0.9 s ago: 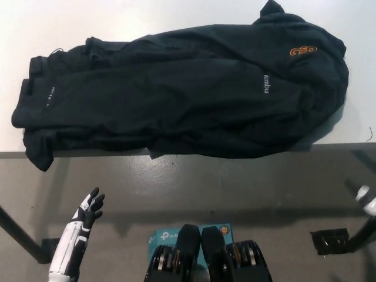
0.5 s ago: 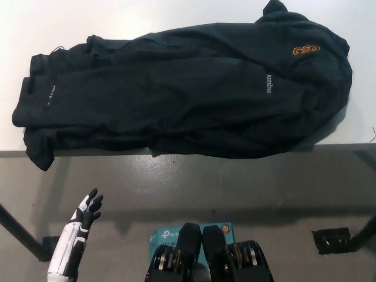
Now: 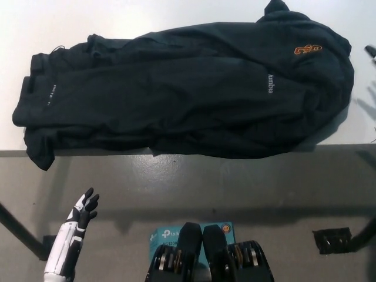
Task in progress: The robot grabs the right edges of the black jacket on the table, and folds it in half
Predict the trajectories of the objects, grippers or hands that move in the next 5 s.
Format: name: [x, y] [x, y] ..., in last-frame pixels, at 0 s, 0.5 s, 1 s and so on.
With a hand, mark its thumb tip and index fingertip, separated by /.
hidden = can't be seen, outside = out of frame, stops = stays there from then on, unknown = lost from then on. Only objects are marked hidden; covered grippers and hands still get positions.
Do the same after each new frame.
black jacket: [193, 90] [192, 90] [192, 90] [190, 89] [184, 89] [177, 90] [164, 90] [166, 89] [179, 86] [181, 87] [173, 91]
left robot hand: [92, 189]/[98, 195] [91, 186]/[98, 193] [90, 183]/[97, 190] [90, 177]/[97, 184] [91, 169]/[97, 176] [91, 163]/[97, 169] [91, 158]/[98, 165] [91, 155]/[98, 161] stops
right robot hand: [366, 48]/[375, 60] [335, 82]/[351, 76] [335, 83]/[351, 75] [327, 62]/[341, 66] [307, 62]/[323, 67] [290, 70]/[307, 73] [272, 74]/[288, 76] [292, 64]/[304, 68] [325, 13]/[337, 16] outside [236, 11]/[238, 2]

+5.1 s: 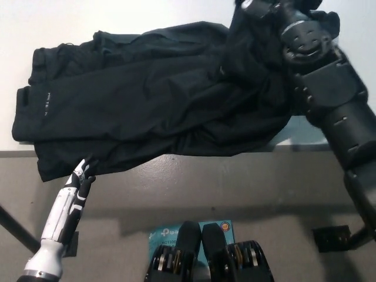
black jacket: [172, 92] [146, 92] [110, 96] [133, 99] [139, 99] stops
left robot hand: [92, 155]/[98, 161] [92, 155]/[98, 162] [94, 152]/[99, 159] [95, 145]/[100, 152] [97, 142]/[103, 150] [97, 142]/[103, 149] [97, 141]/[103, 148] [98, 140]/[103, 147] [98, 146]/[103, 153] [98, 151]/[103, 158] [94, 152]/[99, 159]
right robot hand: [236, 11]/[238, 2] [164, 9]/[156, 1] [91, 12]/[79, 3] [86, 99]/[69, 83] [138, 122]/[127, 107] [146, 99]/[130, 54] [118, 53]/[108, 10] [122, 2]/[132, 0] [235, 78]/[244, 10] [291, 169]/[305, 100] [307, 192]/[347, 110]

